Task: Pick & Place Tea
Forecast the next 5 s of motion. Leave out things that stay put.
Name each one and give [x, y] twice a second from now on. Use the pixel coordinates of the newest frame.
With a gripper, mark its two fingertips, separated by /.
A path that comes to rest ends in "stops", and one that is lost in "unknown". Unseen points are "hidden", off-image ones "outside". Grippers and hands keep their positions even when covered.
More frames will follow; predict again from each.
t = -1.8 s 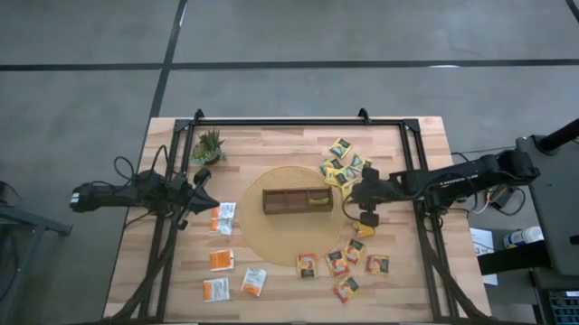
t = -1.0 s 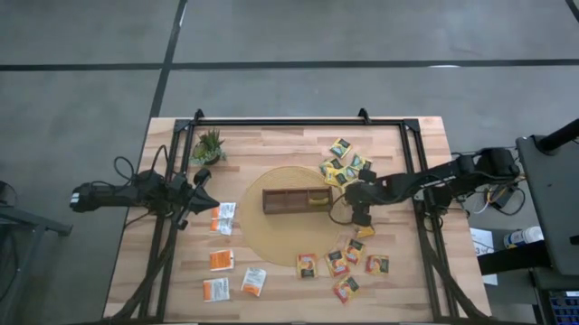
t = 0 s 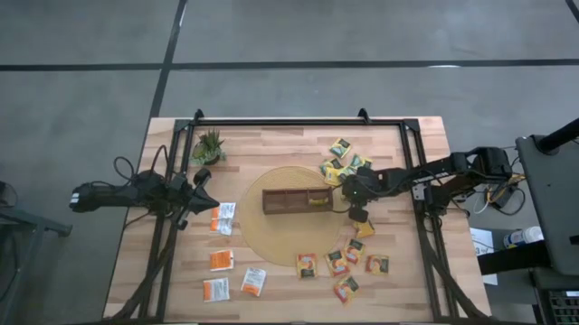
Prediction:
yellow tea bag: hidden [345, 188] [343, 184] [334, 194] [323, 201] [316, 204] [316, 200] stops
robot's right gripper: [350, 198]/[350, 198] [345, 196]/[345, 196] [344, 192]/[344, 192] [345, 199]/[345, 199] [331, 208]/[331, 208] [324, 210]/[324, 210] [324, 202]/[324, 202] [324, 202]/[324, 202] [324, 202]/[324, 202] [324, 200]/[324, 199] [326, 200]/[325, 195]

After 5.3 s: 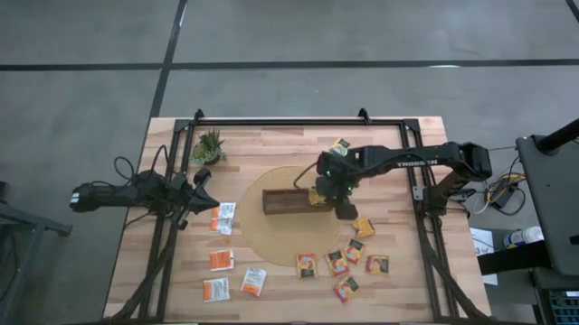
robot's right gripper: [327, 209]/[326, 204] [327, 213]/[326, 209] [324, 194]/[323, 191] [320, 193]/[319, 186] [322, 194]/[321, 182] [322, 196]/[322, 188] [322, 192]/[322, 192] [322, 185]/[322, 184] [323, 195]/[323, 194] stops

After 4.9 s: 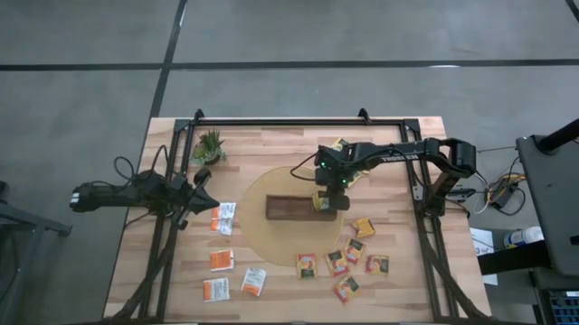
robot's right gripper: [326, 197]/[326, 197] [326, 197]/[326, 197] [326, 196]/[326, 196] [326, 198]/[326, 198] [328, 200]/[328, 198] [331, 200]/[330, 192] [342, 201]/[341, 191] [346, 193]/[346, 180] [346, 190]/[347, 178] [350, 180]/[351, 175] [350, 176]/[350, 176]

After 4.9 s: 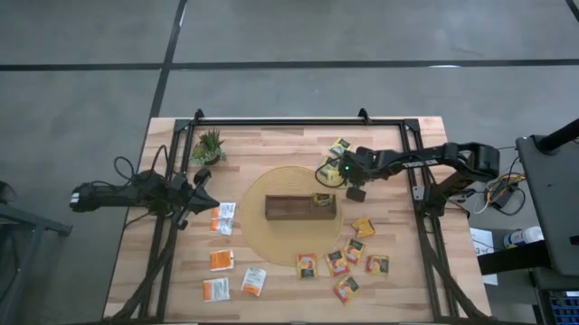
yellow tea bag: hidden [346, 175] [345, 191] [344, 194] [343, 194] [343, 194] [345, 191] [346, 189] [342, 191] hidden hidden
robot's right gripper: [350, 177]/[350, 177] [349, 171]/[349, 171] [349, 177]/[349, 176] [351, 188]/[351, 186] [349, 200]/[348, 191] [348, 199]/[347, 189] [351, 194]/[351, 193] [351, 185]/[351, 185] [341, 191]/[341, 190] [330, 197]/[330, 196] [327, 194]/[326, 194]

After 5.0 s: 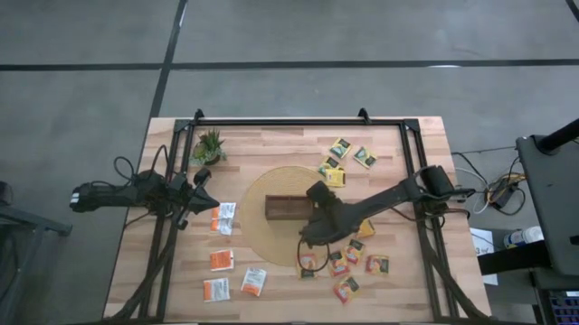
robot's right gripper: [327, 194]/[326, 194] [330, 195]/[326, 190] [332, 194]/[327, 187] [338, 195]/[336, 185] [338, 189]/[338, 179] [347, 194]/[347, 186] [343, 189]/[343, 182] [338, 193]/[338, 186] stops

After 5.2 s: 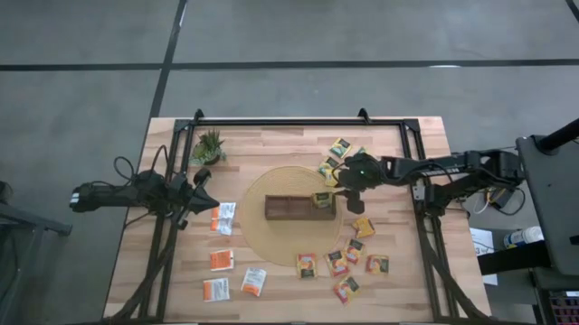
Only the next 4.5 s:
yellow tea bag: [322, 200] [323, 195] [329, 179] [325, 193] [322, 199] [322, 200] [322, 203] stops
robot's right gripper: [334, 195]/[333, 189] [329, 190]/[329, 190] [332, 180]/[332, 180] [334, 192]/[334, 191] [329, 198]/[329, 198] [328, 199]/[328, 199] [329, 200]/[329, 199] [328, 201]/[327, 195] [335, 224]/[332, 218] [336, 231]/[336, 230]

